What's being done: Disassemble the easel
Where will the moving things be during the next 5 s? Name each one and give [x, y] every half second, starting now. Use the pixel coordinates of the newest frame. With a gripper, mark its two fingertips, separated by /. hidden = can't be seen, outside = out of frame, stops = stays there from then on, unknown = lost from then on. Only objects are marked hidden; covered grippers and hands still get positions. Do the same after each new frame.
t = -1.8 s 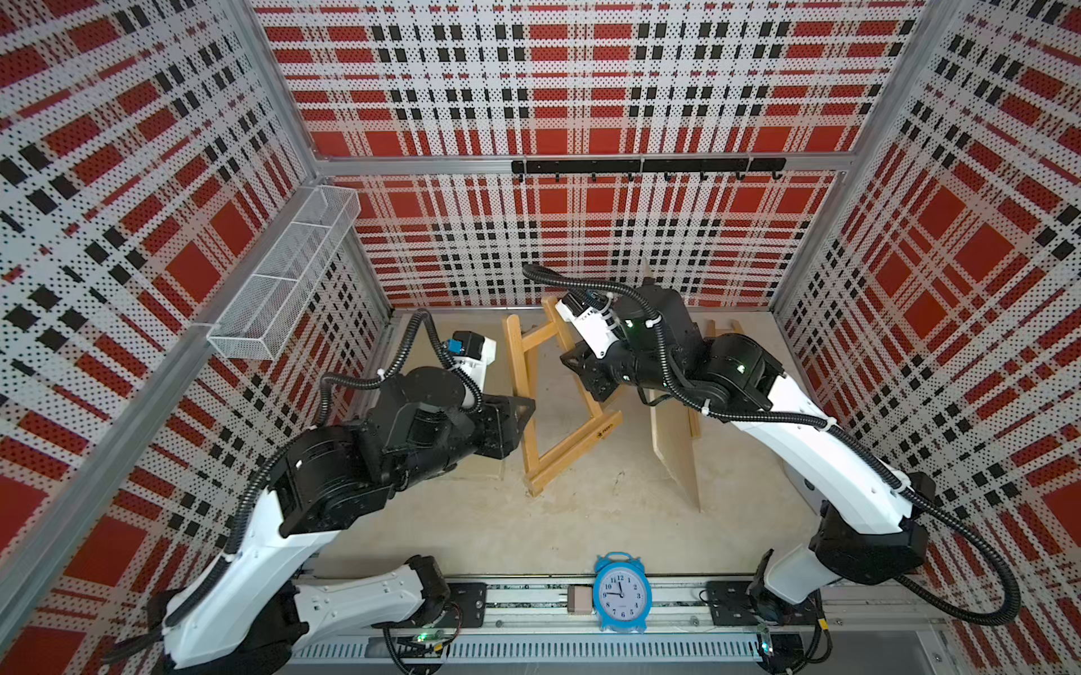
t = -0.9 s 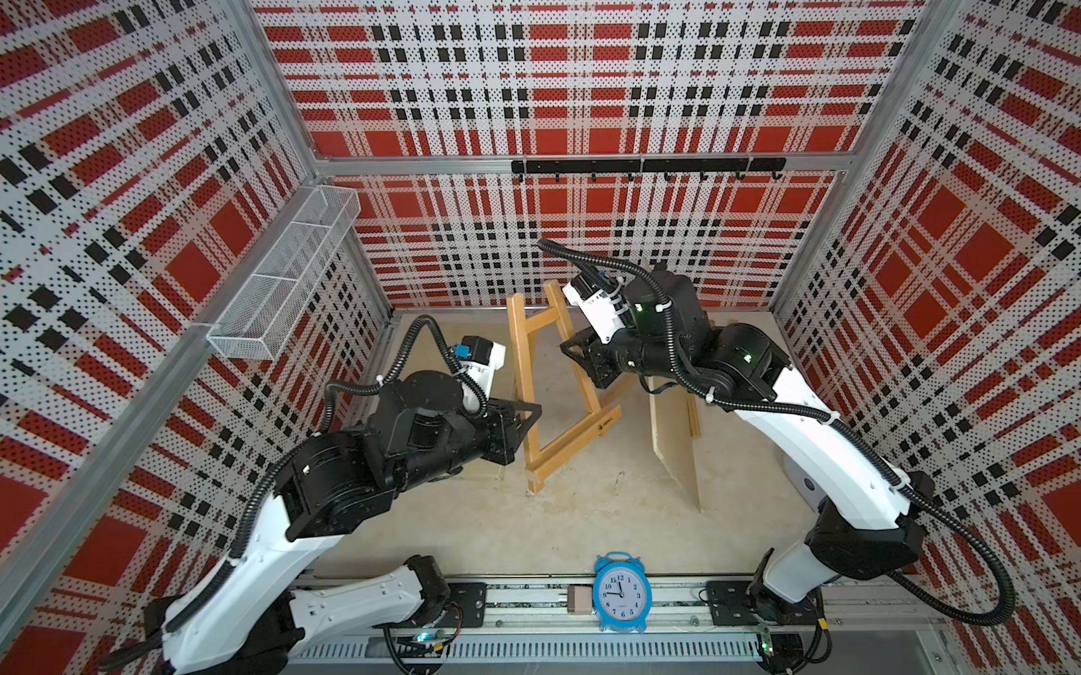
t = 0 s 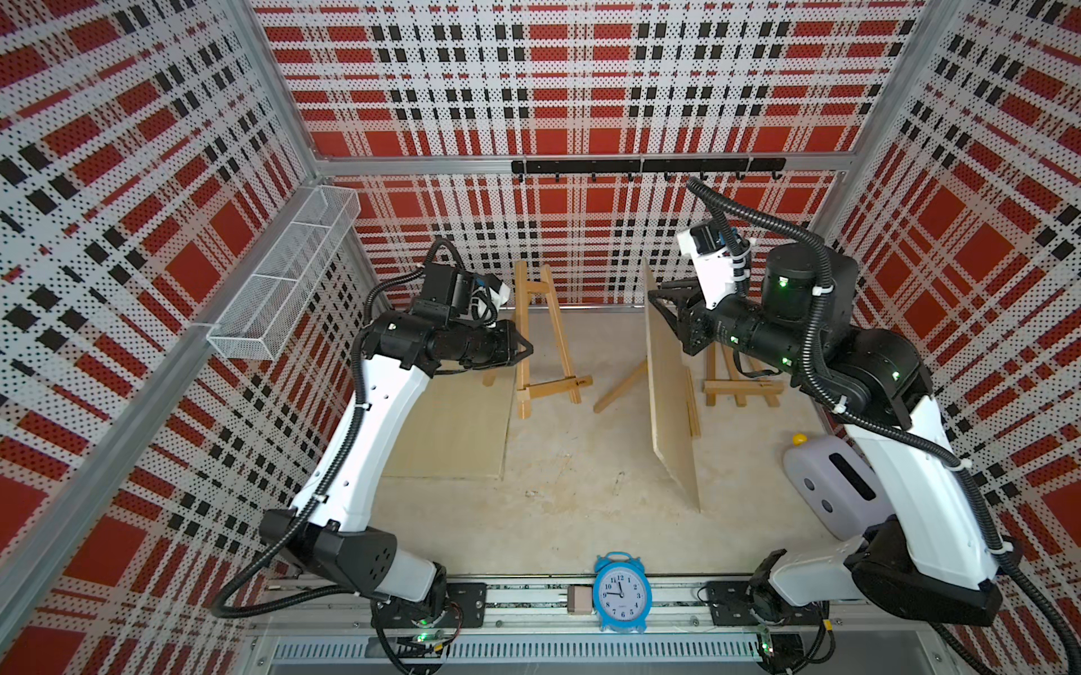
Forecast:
small wooden easel: [540, 346] [566, 326] [574, 314] [571, 327] [568, 339] [565, 350] stops
robot's left gripper: [525, 350]/[531, 349] [552, 327]/[556, 326] [558, 314]/[560, 311] [560, 323]/[562, 319] [549, 347]/[551, 344] [547, 350]/[549, 348] [543, 360]/[551, 358] [539, 354]/[553, 354] [532, 337]/[545, 336] [526, 271]/[542, 270] [615, 326]/[633, 328]
robot's right gripper: [650, 293]/[662, 286] [648, 290]/[660, 286] [636, 290]/[647, 287] [635, 284]/[647, 281] [635, 281]/[647, 278] [633, 284]/[645, 281] [630, 286]/[642, 283] [628, 289]/[640, 286] [635, 291]/[647, 288] [726, 282]/[738, 284] [724, 353]/[735, 357]

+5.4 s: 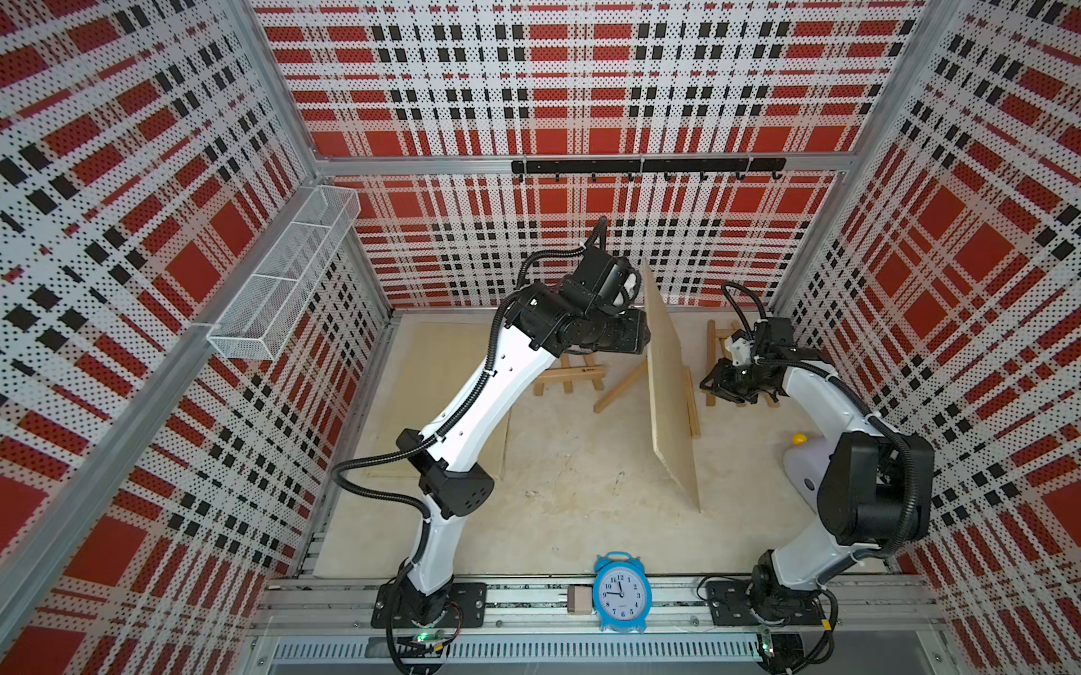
plywood board: [671, 391] [671, 391] [671, 391] [671, 391] [668, 396] [653, 415] [639, 435] [630, 447] stops
small wooden easel: [662, 378] [662, 378] [662, 378] [662, 378] [659, 381] [644, 398] [629, 415] [620, 425] stops
robot's left gripper: [626, 336]/[650, 338] [628, 339]/[652, 341] [557, 352]/[579, 349] [558, 351]/[579, 348] [557, 349]/[578, 346] [564, 351]/[586, 348] [581, 364]/[606, 363] [569, 397]/[596, 396] [599, 398]/[626, 398] [590, 405]/[618, 404] [588, 405]/[606, 405]
robot's right gripper: [702, 385]/[711, 390] [695, 392]/[704, 396] [691, 399]/[699, 404] [688, 402]/[693, 405] [688, 406]/[693, 409] [681, 417]/[685, 419] [655, 439]/[660, 440] [648, 443]/[659, 446] [663, 421]/[676, 423] [676, 411]/[689, 414] [676, 409]/[689, 412]

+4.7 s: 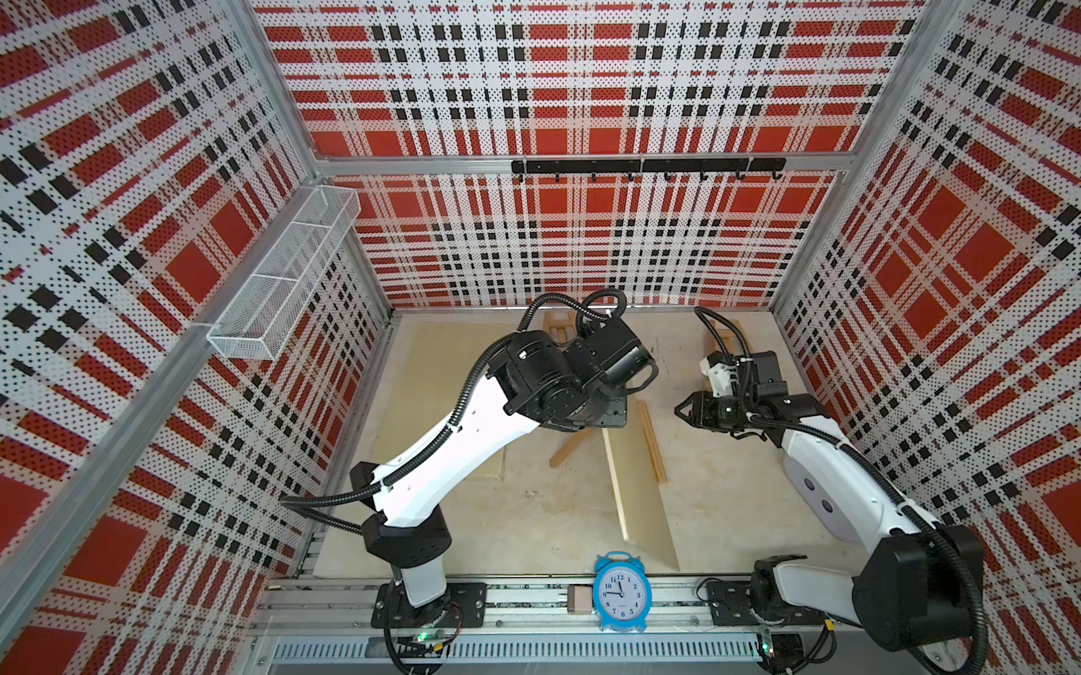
plywood board: [630, 447] [629, 447] [629, 449] [631, 452] [621, 432] [576, 408] [513, 391] [485, 388] [482, 387] [472, 381] [465, 382]
robot's left gripper: [590, 408]/[617, 408] [589, 402]/[606, 401] [599, 405]/[613, 404] [614, 402]/[620, 402] [612, 393]/[617, 393] [559, 365]/[564, 365] [475, 353]/[479, 351] [451, 344]/[455, 341] [459, 333]/[463, 332] [452, 342]/[456, 340] [432, 347]/[435, 346]
robot's right gripper: [676, 411]/[689, 414] [676, 409]/[689, 412] [676, 408]/[689, 411] [675, 407]/[688, 410] [674, 403]/[685, 406] [670, 391]/[677, 392] [642, 402]/[645, 401] [641, 382]/[646, 381] [632, 374]/[639, 375] [625, 368]/[632, 371] [622, 363]/[630, 366]

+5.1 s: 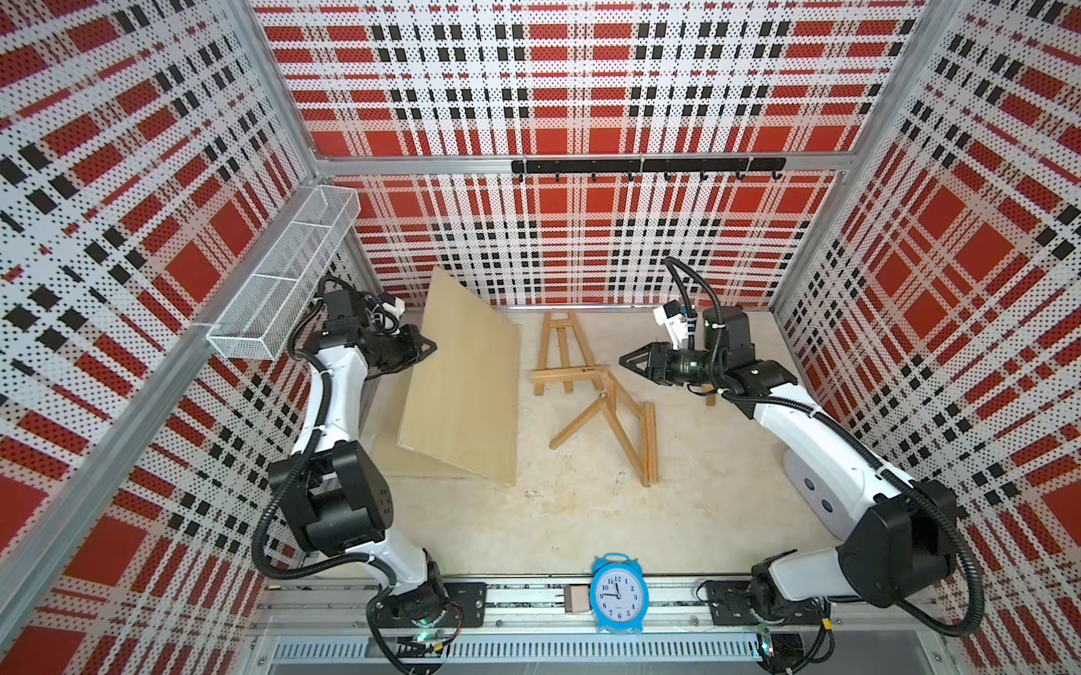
robot's left gripper: [430, 349]/[433, 348] [429, 358]/[432, 356] [423, 359]/[430, 356] [386, 401]/[404, 401] [374, 400]/[388, 400] [450, 375]/[462, 372] [494, 383]/[506, 376] [494, 382]/[506, 374] [496, 379]/[508, 371] [496, 379]/[508, 370] [505, 381]/[517, 373]
robot's right gripper: [620, 361]/[627, 364] [605, 356]/[613, 359] [606, 355]/[615, 358] [604, 355]/[613, 357] [603, 345]/[614, 345] [637, 364]/[647, 361] [632, 390]/[639, 384] [626, 398]/[633, 390] [620, 403]/[628, 394] stops

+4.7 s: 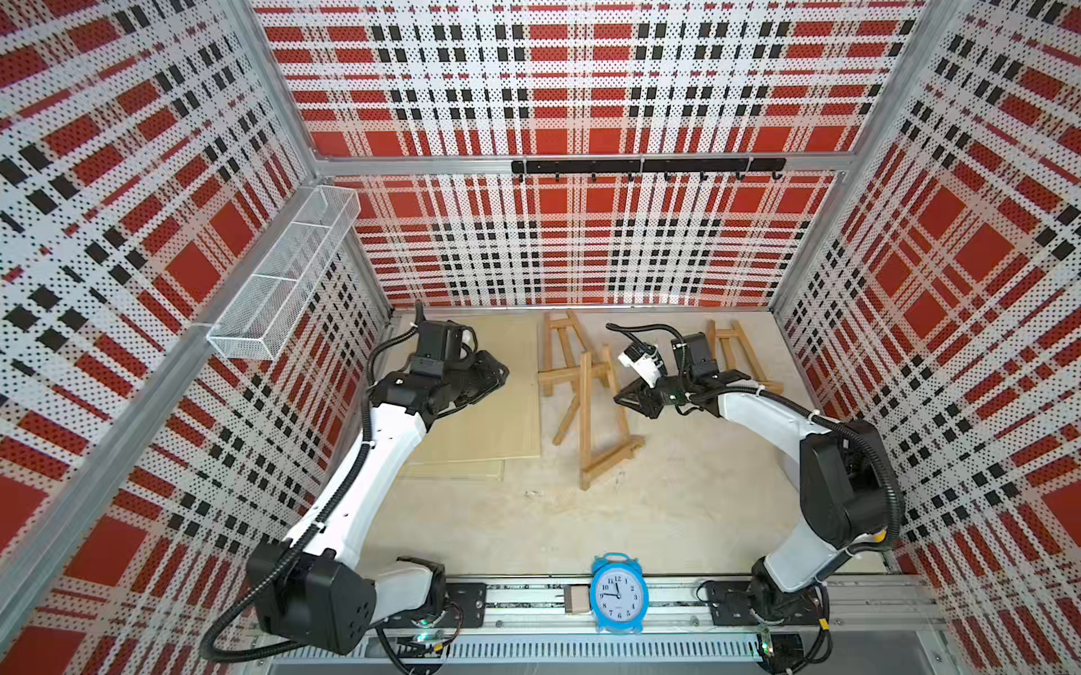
small wooden easel: [600, 420] [613, 405] [627, 389] [640, 379] [653, 378] [665, 376] [669, 361] [655, 353] [664, 360] stops
robot's left gripper: [496, 379]/[508, 371] [522, 382]/[534, 374] [594, 373]/[602, 367] [612, 363]/[617, 356] [485, 311]/[494, 303] [478, 304]/[488, 297] [474, 305]/[483, 297] [472, 306]/[481, 298] [461, 304]/[470, 295] stops
robot's right gripper: [615, 400]/[618, 396] [623, 388]/[627, 385] [641, 369]/[646, 367] [667, 361]/[674, 359] [686, 344]/[694, 342] [688, 364]/[695, 363] [691, 352]/[697, 351] [678, 340]/[684, 339] [682, 342]/[686, 341] [679, 328]/[682, 327] [679, 339]/[688, 339]

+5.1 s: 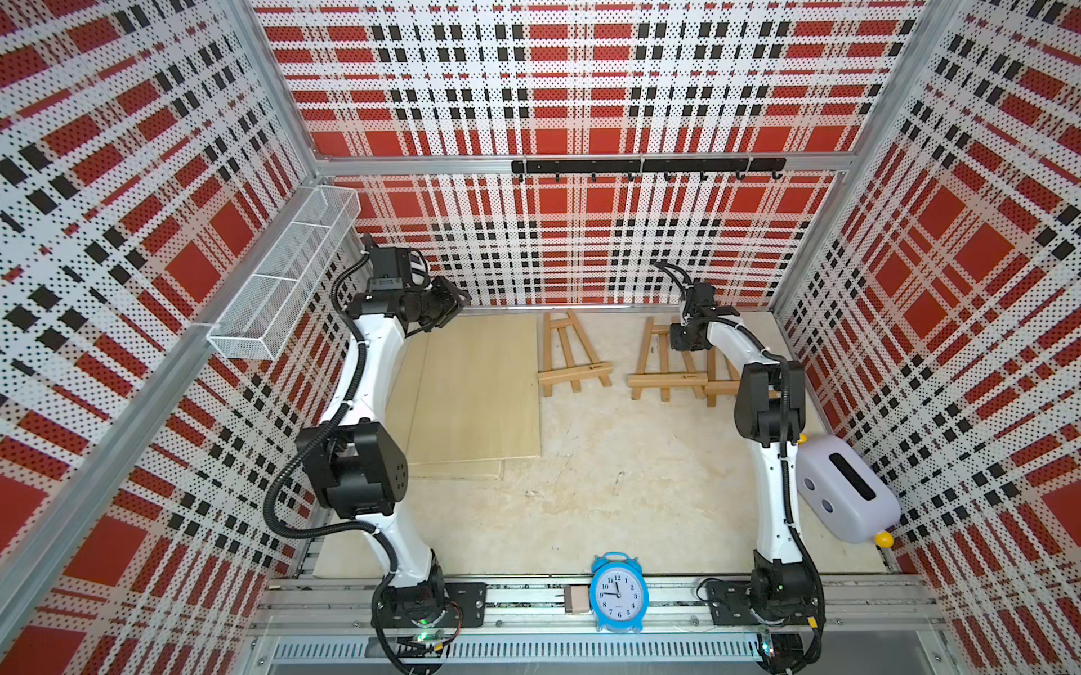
robot's left gripper: [461, 305]/[470, 297] [461, 306]/[471, 297] [460, 312]/[469, 303] [459, 315]/[468, 306] [427, 336]/[436, 330] [395, 393]/[410, 387] [367, 402]/[380, 392] [398, 396]/[407, 387] [399, 407]/[409, 398] stops
robot's right gripper: [679, 342]/[686, 342] [678, 340]/[683, 340] [674, 325]/[680, 325] [669, 327]/[679, 327] [658, 314]/[669, 314] [567, 380]/[577, 377] [535, 409]/[546, 405] [532, 425]/[543, 424] [529, 427]/[540, 428] [526, 410]/[537, 410] [519, 405]/[530, 404]

